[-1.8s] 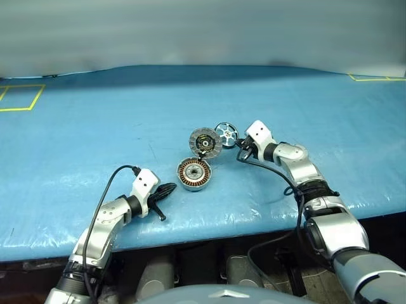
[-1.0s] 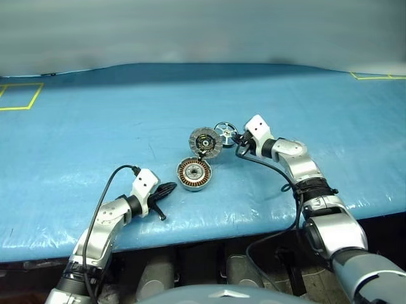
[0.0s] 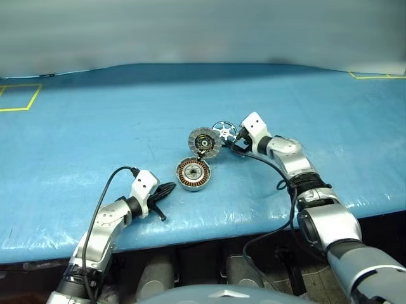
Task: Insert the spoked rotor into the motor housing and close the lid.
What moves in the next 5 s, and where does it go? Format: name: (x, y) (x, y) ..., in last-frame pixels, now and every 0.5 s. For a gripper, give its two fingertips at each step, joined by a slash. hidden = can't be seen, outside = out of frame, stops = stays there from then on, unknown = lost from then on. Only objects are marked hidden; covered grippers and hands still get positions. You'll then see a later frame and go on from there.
right gripper: (224, 142)/(239, 129) (223, 143)/(236, 130) (222, 143)/(235, 130) (222, 140)/(231, 130) (223, 139)/(229, 131) (236, 135)/(242, 129) (250, 131)/(255, 127) (236, 134)/(241, 129) (230, 136)/(235, 131) (234, 134)/(237, 129) (231, 142)/(235, 138)

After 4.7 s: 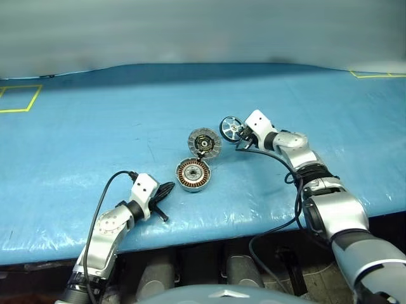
silver spoked rotor: (232, 129) (222, 145) (212, 160) (204, 169) (204, 168) (200, 172) (198, 173) (197, 173) (199, 173) hidden hidden
round silver motor lid: (204, 144) (207, 144) (210, 144) (212, 144) (213, 144) (212, 144) (211, 144) (211, 144) (212, 144) (203, 153) (196, 164)
right gripper: (237, 132)/(240, 128) (227, 148)/(231, 144) (218, 165)/(221, 161) (210, 174)/(214, 169) (211, 173)/(214, 168) (209, 174)/(213, 166) (205, 173)/(209, 167) (202, 172)/(205, 170) (235, 156)/(238, 155) (230, 163)/(233, 160) (212, 174)/(215, 172)

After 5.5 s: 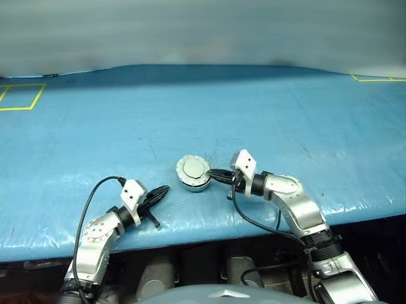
round silver motor lid: (193, 170) (193, 170) (193, 170) (194, 173) (195, 175) (195, 177) (197, 176) stops
left gripper: (168, 186)/(170, 187) (167, 186)/(169, 187) (167, 186)/(169, 188) (167, 186)/(169, 188) (168, 187)/(169, 188) (168, 187)/(169, 189) (170, 186)/(172, 187) (178, 178)/(180, 180) (188, 169)/(189, 171) (189, 169)/(191, 171) (187, 173)/(189, 175)
right gripper: (206, 173)/(209, 170) (192, 168)/(199, 156) (183, 177)/(195, 156) (185, 178)/(195, 160) (187, 181)/(195, 162) (187, 184)/(195, 163) (189, 184)/(196, 163) stops

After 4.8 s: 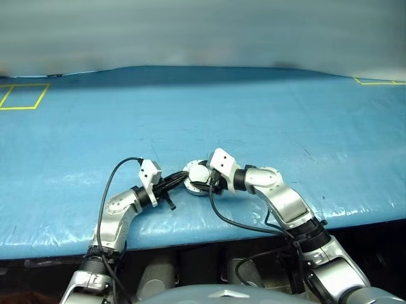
round motor housing with copper coils: (200, 179) (199, 178) (201, 178) (206, 177) (208, 177) (204, 172) (200, 168) (197, 168) stops
round silver motor lid: (199, 176) (199, 176) (201, 175) (206, 175) (208, 174) (204, 169) (200, 165) (197, 165) stops
left gripper: (187, 171)/(189, 173) (188, 175)/(189, 178) (190, 177)/(192, 179) (194, 180)/(196, 182) (199, 182)/(200, 184) (201, 186)/(203, 188) (202, 193)/(203, 195) (197, 195)/(198, 198) (188, 193)/(189, 195) (182, 193)/(183, 195) (180, 193)/(182, 194)
right gripper: (191, 183)/(199, 163) (190, 182)/(199, 163) (192, 181)/(202, 160) (202, 171)/(216, 151) (219, 163)/(223, 167) (216, 166)/(219, 172) (215, 168)/(219, 174) (225, 159)/(232, 161) (211, 161)/(223, 152) (189, 168)/(204, 151) (185, 168)/(199, 152)

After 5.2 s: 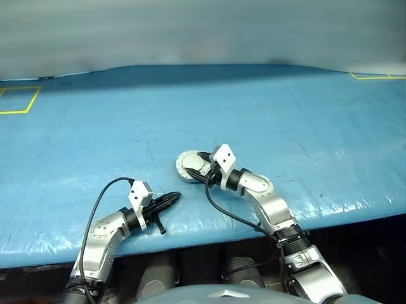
round motor housing with copper coils: (193, 168) (193, 167) (192, 165) (194, 164) (193, 164) (193, 164) (193, 164) (195, 163) (195, 163) (193, 161) (212, 146)
round silver motor lid: (193, 165) (193, 163) (192, 162) (194, 161) (193, 161) (193, 161) (193, 161) (195, 161) (194, 160) (193, 159) (212, 142)
left gripper: (180, 193)/(181, 194) (180, 193)/(181, 195) (181, 194)/(182, 196) (180, 188)/(181, 189) (171, 156)/(173, 158) (181, 163)/(183, 165) (181, 167)/(183, 168) (185, 168)/(187, 170) (187, 169)/(188, 172) (184, 169)/(185, 171) (176, 159)/(176, 161)
right gripper: (185, 168)/(197, 153) (185, 167)/(197, 153) (183, 166)/(195, 151) (187, 165)/(196, 150) (186, 165)/(195, 150) (188, 165)/(197, 151) (194, 161)/(205, 150) (215, 155)/(219, 161) (204, 162)/(209, 170) (205, 160)/(208, 167) (224, 146)/(225, 154)

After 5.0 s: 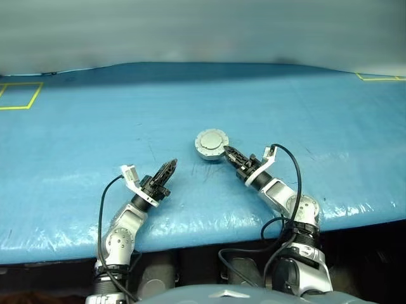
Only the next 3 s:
round motor housing with copper coils: (212, 146) (196, 148) (176, 160) (176, 161) (158, 156) (132, 142) (122, 140)
round silver motor lid: (212, 142) (195, 145) (176, 157) (176, 159) (158, 155) (132, 137) (122, 136)
left gripper: (176, 159)/(176, 161) (181, 157)/(179, 164) (183, 151)/(180, 164) (184, 155)/(181, 165) (162, 148)/(162, 158) (135, 129)/(138, 142) (81, 148)/(86, 167)
right gripper: (224, 146)/(225, 154) (210, 149)/(211, 157) (192, 160)/(195, 167) (192, 160)/(195, 167) (218, 140)/(219, 147) (224, 138)/(225, 145) (224, 142)/(226, 149)

